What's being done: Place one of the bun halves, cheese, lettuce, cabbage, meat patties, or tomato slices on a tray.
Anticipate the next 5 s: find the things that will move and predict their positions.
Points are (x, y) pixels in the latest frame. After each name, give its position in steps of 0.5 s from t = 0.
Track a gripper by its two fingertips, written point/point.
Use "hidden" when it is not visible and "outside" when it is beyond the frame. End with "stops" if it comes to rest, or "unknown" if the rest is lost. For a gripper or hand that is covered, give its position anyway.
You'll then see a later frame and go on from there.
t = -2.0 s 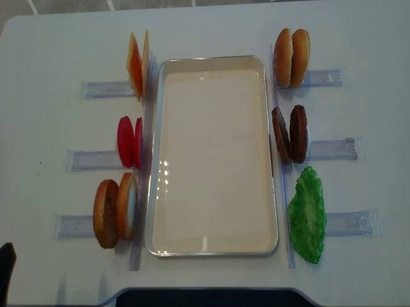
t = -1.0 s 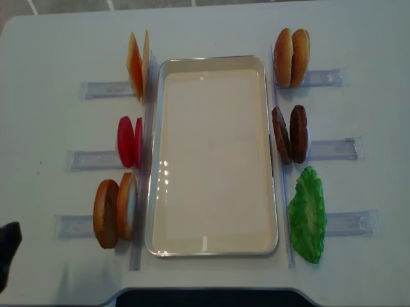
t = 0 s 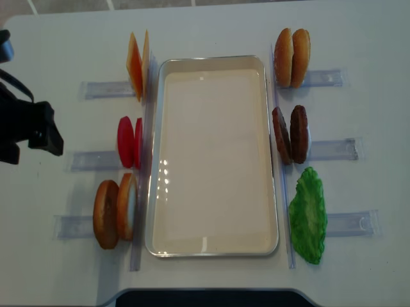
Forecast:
bun half with white cut face: (127, 206) (127, 206) (127, 206) (127, 206) (127, 206) (127, 206) (127, 206) (127, 206) (127, 206) (130, 204) (152, 196)
robot's left gripper: (2, 167)/(51, 155) (4, 168)/(52, 158) (12, 171)/(60, 158) (54, 174)/(102, 161) (96, 177)/(144, 166) (113, 189)/(161, 181) (110, 196)/(158, 192) (100, 199)/(149, 196) (104, 202)/(148, 200) (118, 202)/(129, 202) (128, 192)/(138, 191)

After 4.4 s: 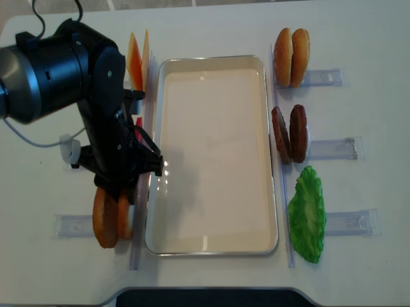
bun half with white cut face: (126, 205) (147, 198) (169, 190) (190, 182) (204, 179) (217, 177) (217, 184) (214, 188) (212, 193) (210, 197) (209, 198)
robot's left gripper: (117, 202)/(131, 202) (121, 200)/(131, 200) (160, 187)/(169, 186) (190, 177)/(197, 177) (208, 165)/(214, 163) (218, 174)/(223, 171) (216, 180)/(222, 178) (214, 183)/(225, 179) (191, 201)/(214, 193) (182, 172)/(207, 166) (114, 163)/(143, 162)

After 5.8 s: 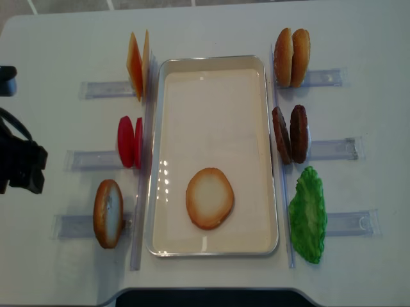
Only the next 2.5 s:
robot's left gripper: outside/(28, 192) outside/(23, 245) outside/(14, 231) outside/(5, 233) outside outside

